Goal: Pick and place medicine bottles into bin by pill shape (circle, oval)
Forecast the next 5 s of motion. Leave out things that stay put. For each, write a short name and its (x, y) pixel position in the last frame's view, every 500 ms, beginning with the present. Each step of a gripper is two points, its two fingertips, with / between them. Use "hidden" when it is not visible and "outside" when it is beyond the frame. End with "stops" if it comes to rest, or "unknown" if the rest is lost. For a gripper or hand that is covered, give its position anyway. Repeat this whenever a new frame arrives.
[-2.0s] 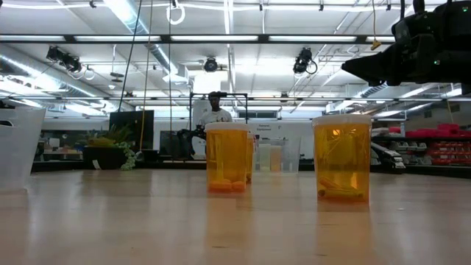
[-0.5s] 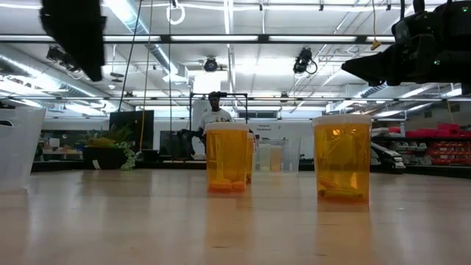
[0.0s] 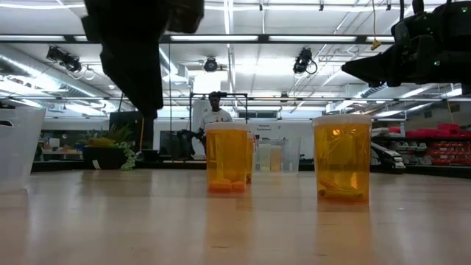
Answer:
amber bottle with orange pills: (227, 158) (231, 158) (235, 158) (235, 158) (235, 158) (187, 141) (81, 147) (25, 150) (32, 95) (19, 49) hidden
robot's left gripper: (153, 119)/(157, 109) (190, 149)/(206, 134) (217, 154)/(231, 137) (239, 141)/(244, 133) (239, 140)/(243, 134) (198, 125)/(194, 112) (109, 127)/(90, 112) (50, 125)/(14, 108) (51, 89)/(21, 62) (42, 29)/outside outside

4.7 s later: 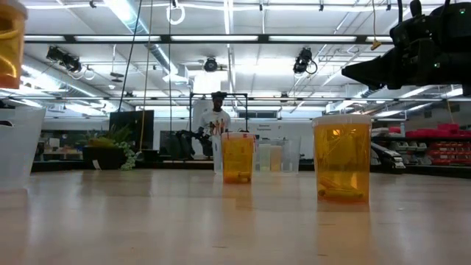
amber bottle with red-marked lid: (238, 158) (238, 158) (238, 158) (238, 158) (238, 158) (238, 158) (238, 158) (242, 158) (250, 158) (254, 158) (256, 158)
robot's left gripper: (4, 28)/outside outside outside outside (40, 77)/(38, 71) (138, 90)/(141, 80) (181, 107)/(188, 99) (207, 126)/(215, 115) (224, 172)/(232, 166) (243, 166)/(248, 162) (258, 157)/(261, 156)

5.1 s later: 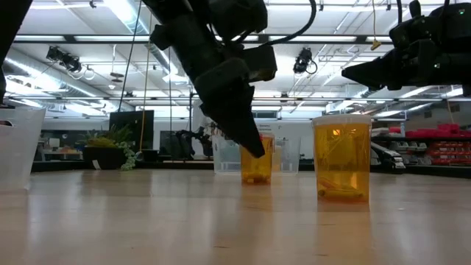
amber bottle with red-marked lid: (257, 158) (258, 158) (255, 155) (226, 141) (149, 138) (45, 135) (23, 61) hidden hidden hidden hidden
robot's left gripper: (259, 156)/(262, 156) (271, 149)/(276, 146) (271, 148)/(274, 146) (247, 138)/(247, 129) (178, 141)/(168, 122) (81, 144)/(44, 120) (72, 55)/(47, 22) outside outside outside outside

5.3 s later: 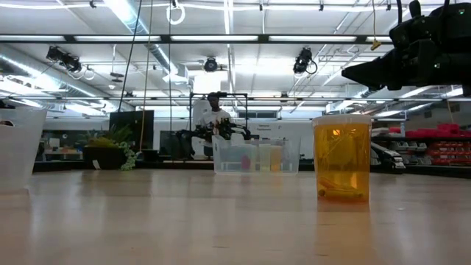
amber bottle with yellowish pills: (342, 159) (342, 159) (342, 159) (342, 159) (342, 159) (342, 159) (342, 159) (342, 159) (287, 113) (99, 132) (39, 68)
robot's left gripper: outside outside (124, 102)/(115, 80) (218, 120)/(224, 95) (277, 136)/(295, 116) (309, 159)/(328, 145) (345, 146)/(369, 134) (354, 139)/(370, 130) (306, 101)/(313, 77) (142, 123)/(128, 106) (69, 73)/(48, 49)

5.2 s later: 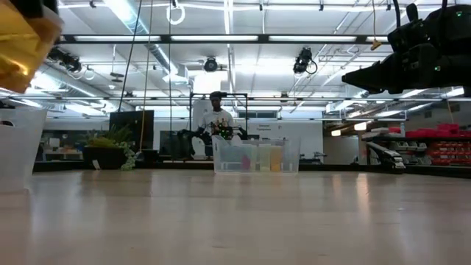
robot's left gripper: (52, 44)/(33, 18) outside outside outside outside outside outside outside outside outside (115, 52)/(113, 47)

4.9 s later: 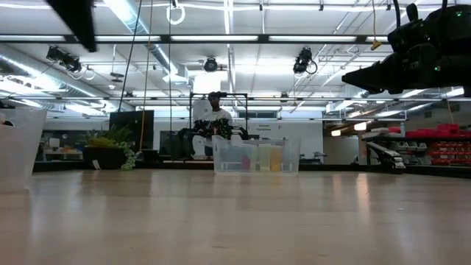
robot's left gripper: (91, 52)/(88, 49) (186, 35)/(185, 29) outside outside (203, 8)/(203, 8) (183, 26)/(183, 26) (162, 44)/(162, 44) (146, 65)/(146, 65) (139, 81)/(139, 81) stops
robot's right gripper: (345, 77)/(341, 79) (345, 77)/(341, 79) (345, 77)/(342, 79) (345, 77)/(342, 79) (345, 77)/(342, 80) (345, 77)/(342, 80) (345, 77)/(342, 80) (345, 77)/(342, 79) (353, 49)/(350, 52) (373, 14)/(369, 19) outside/(382, 2)

